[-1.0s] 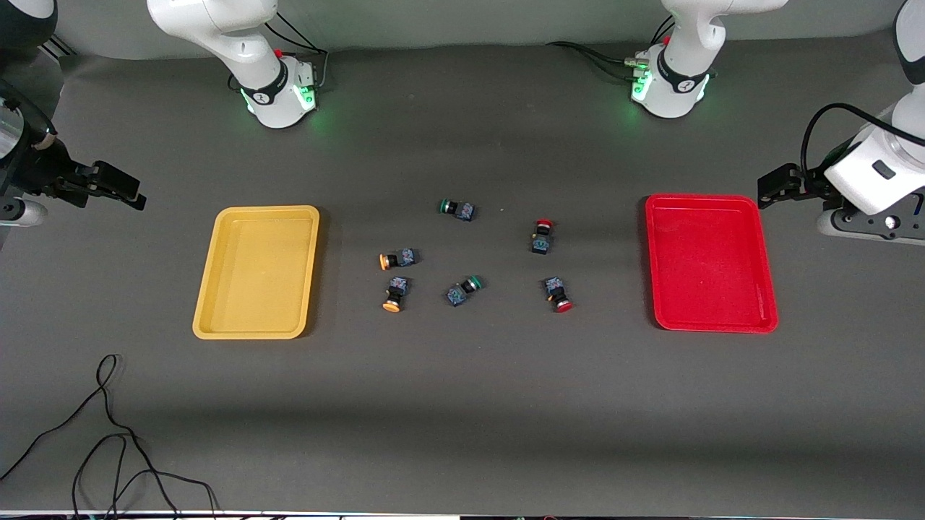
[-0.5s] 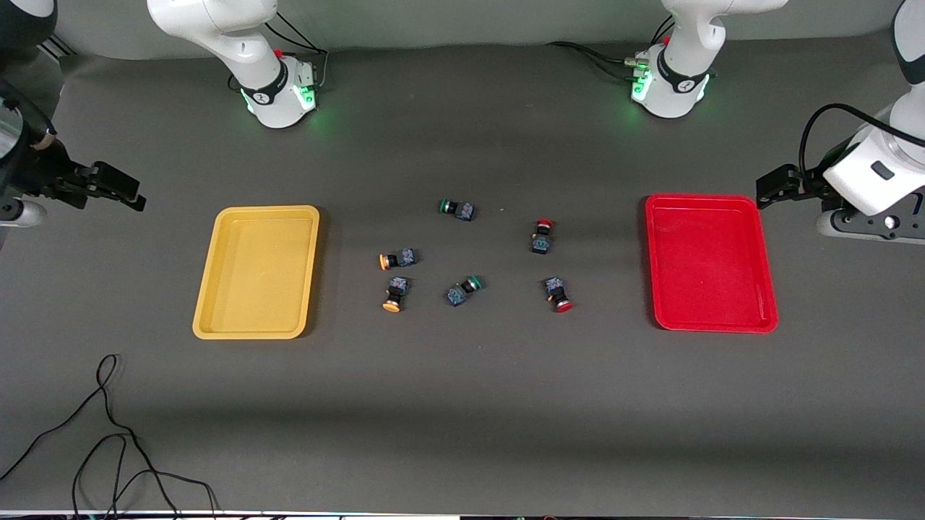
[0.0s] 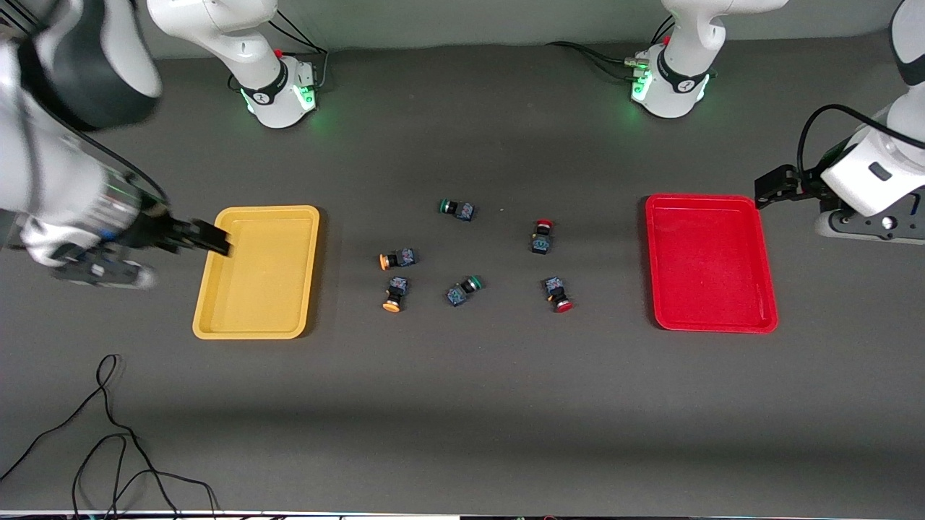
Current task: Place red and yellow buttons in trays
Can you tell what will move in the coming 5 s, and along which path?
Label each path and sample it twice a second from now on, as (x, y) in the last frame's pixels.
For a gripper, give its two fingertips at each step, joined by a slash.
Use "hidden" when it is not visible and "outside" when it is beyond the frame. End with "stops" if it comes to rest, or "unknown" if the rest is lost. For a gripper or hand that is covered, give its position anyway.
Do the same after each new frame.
yellow push button: (395, 295) (395, 295) (395, 295) (395, 295) (395, 295) (347, 291) (267, 270) (253, 252) stops
red push button: (542, 237) (542, 237) (542, 237) (542, 237) hidden hidden hidden hidden hidden (699, 266) (691, 268)
robot's left gripper: (760, 204)/(820, 208) (632, 205)/(685, 209) (536, 184)/(583, 188) (531, 220)/(570, 222) (526, 233)/(562, 236) (533, 238)/(549, 239) (544, 231)/(562, 231) (633, 223)/(655, 221) (727, 254)/(747, 252) (681, 264)/(697, 263) (689, 267)/(729, 264)
robot's right gripper: (177, 247)/(225, 250) (294, 280)/(335, 291) (352, 289)/(389, 301) (375, 290)/(409, 301) (383, 293)/(403, 300) (343, 295)/(359, 299) (245, 264)/(262, 269) (236, 254)/(259, 260) (268, 262)/(301, 278) (375, 251)/(401, 276) (386, 242)/(407, 269)

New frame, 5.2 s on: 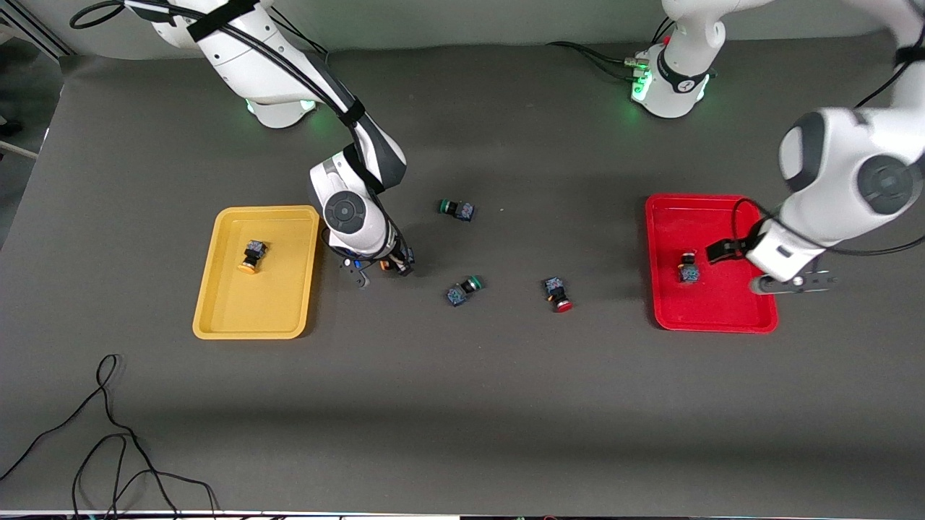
yellow push button: (397, 259) (372, 262) (280, 271) (249, 289) (262, 302) stops
red push button: (556, 295) (556, 295) (556, 295) hidden hidden hidden hidden (756, 263) (748, 265) (739, 269) (739, 269)
robot's left gripper: (714, 260)/(759, 256) (642, 261)/(690, 256) (543, 282)/(584, 274) (532, 289)/(568, 279) (539, 285)/(555, 280) (550, 288)/(566, 283) (652, 257)/(671, 255) (756, 244)/(773, 246) (727, 250)/(752, 256) (782, 232)/(829, 241) (805, 202)/(860, 214)
robot's right gripper: (388, 246)/(404, 267) (365, 254)/(376, 267) (260, 268)/(275, 277) (239, 284)/(255, 291) (233, 290)/(259, 302) (197, 279)/(233, 294) (143, 217)/(189, 223) (125, 194)/(175, 195) (123, 187)/(174, 187) (121, 193)/(172, 193) (105, 199)/(157, 200)

